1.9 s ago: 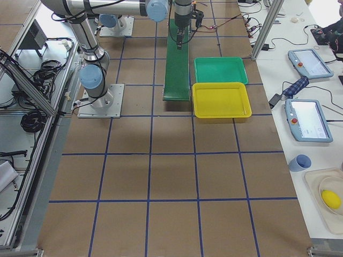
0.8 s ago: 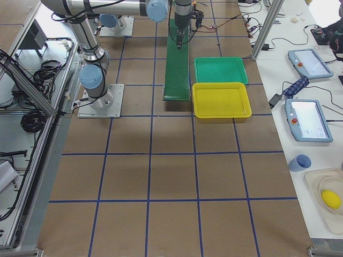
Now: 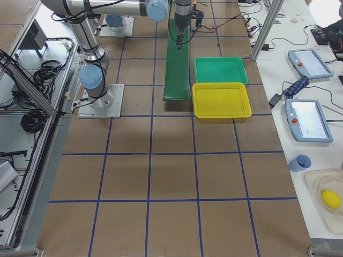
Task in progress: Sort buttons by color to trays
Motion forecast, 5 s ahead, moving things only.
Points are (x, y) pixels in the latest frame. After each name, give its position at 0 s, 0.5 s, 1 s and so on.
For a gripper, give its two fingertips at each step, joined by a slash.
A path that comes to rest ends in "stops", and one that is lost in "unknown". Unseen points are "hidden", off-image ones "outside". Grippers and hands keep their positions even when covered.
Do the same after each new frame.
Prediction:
robot's left gripper: outside outside/(190, 0) (189, 3)/(192, 8) (186, 8)/(189, 13) (186, 9)/(188, 14) (186, 10)/(188, 15) (186, 10)/(188, 15) (186, 9)/(188, 15) (186, 11)/(187, 16) (186, 12)/(187, 14) (185, 9)/(186, 11)

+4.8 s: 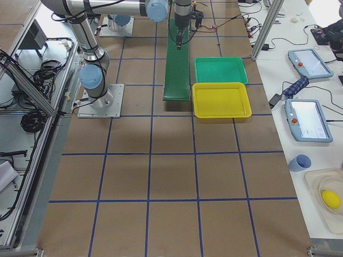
robot's left gripper: (186, 11)/(187, 13) (184, 9)/(185, 11) (183, 15)/(186, 17) (177, 20)/(181, 22) (177, 24)/(181, 26) (177, 23)/(185, 27) (179, 10)/(187, 15) (187, 2)/(191, 8) (192, 2)/(190, 7) (191, 6)/(188, 10) (188, 6)/(187, 11)

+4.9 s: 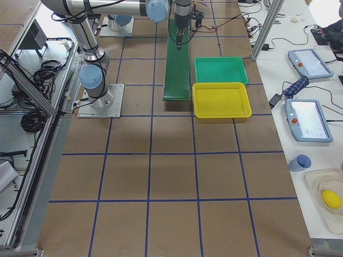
robot's left gripper: (189, 6)/(187, 11) (188, 8)/(187, 12) (188, 8)/(187, 10) (185, 10)/(182, 12) (182, 17)/(177, 18) (180, 23)/(175, 24) (180, 26)/(175, 27) (184, 18)/(175, 21) (183, 4)/(177, 8) (186, 3)/(180, 6) (188, 5)/(182, 9)

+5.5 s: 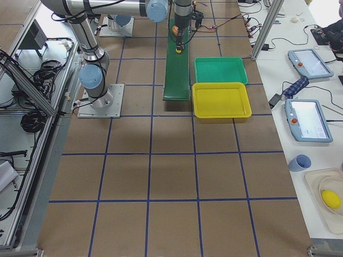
yellow push button: (180, 49) (180, 51) (180, 52) (180, 54) (179, 55) (179, 57) (179, 59) (179, 61) (179, 63) (178, 65) (178, 67)
orange cylinder: (176, 31) (176, 33) (176, 34) (177, 36) (177, 37) (177, 39) (177, 41) hidden hidden hidden hidden
robot's left gripper: (189, 2)/(184, 7) outside/(190, 5) (188, 3)/(187, 8) (188, 6)/(188, 8) (193, 4)/(192, 6) (188, 10)/(185, 12) (180, 16)/(176, 16) (180, 20)/(175, 21) (184, 18)/(174, 20) (187, 4)/(179, 8) outside
robot's right gripper: (181, 39)/(179, 50) (182, 39)/(179, 50) (182, 39)/(179, 50) (182, 38)/(180, 49) (183, 37)/(181, 48) (183, 41)/(181, 51) (179, 49)/(177, 59) (178, 57)/(181, 67) (175, 65)/(185, 73) (172, 73)/(185, 76) (170, 76)/(183, 77)

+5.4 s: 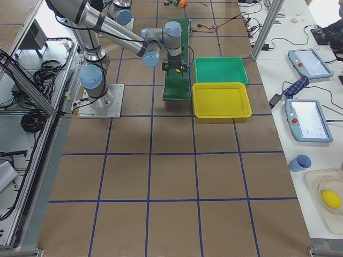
yellow push button: (178, 68) (178, 70) (178, 72) (178, 73) (178, 75) (178, 77) (184, 79) (190, 82) (195, 86) (198, 94) (200, 102)
orange cylinder: (182, 3) (182, 3) (182, 3) (182, 3) (182, 3) (181, 3) (182, 2) (183, 2) (183, 3) (181, 10) (180, 17)
robot's left gripper: outside/(184, 1) outside/(186, 1) (184, 0)/(187, 5) (183, 3)/(186, 8) (182, 1)/(186, 5) (181, 5)/(184, 9) (181, 7)/(183, 10) (183, 5)/(186, 7) (181, 8)/(185, 10) (176, 18)/(181, 20) (176, 23)/(182, 25)
robot's right gripper: (169, 76)/(182, 77) (168, 75)/(182, 76) (168, 75)/(182, 76) (169, 76)/(182, 77) (169, 77)/(183, 78) (170, 77)/(182, 78) (175, 78)/(181, 78) (184, 76)/(189, 76) (194, 92)/(200, 92) (198, 105)/(203, 104) (195, 103)/(206, 102)

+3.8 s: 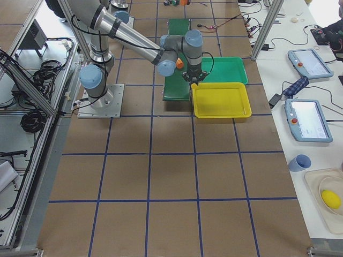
yellow push button: (195, 84) (197, 92) (200, 99) (202, 107) stops
orange cylinder: (178, 63) hidden hidden hidden hidden hidden (178, 73) (178, 75) (178, 77) (178, 80) (178, 82)
orange cylinder: (183, 1) (182, 8) (180, 15) (178, 22) hidden hidden hidden (181, 28) (181, 29) (181, 30) hidden
robot's left gripper: (183, 5)/(187, 8) (177, 15)/(182, 17) (176, 21)/(181, 24) (176, 25)/(181, 27) (176, 19)/(185, 22) (178, 7)/(187, 11) outside/(186, 3) outside outside/(181, 2) (175, 3)/(180, 6) (177, 5)/(179, 6)
robot's right gripper: (192, 86)/(198, 86) (198, 103)/(203, 102) (196, 105)/(205, 104) (190, 97)/(204, 96) (179, 85)/(194, 84) (172, 75)/(186, 75) (171, 73)/(185, 73) (171, 76)/(184, 75) stops

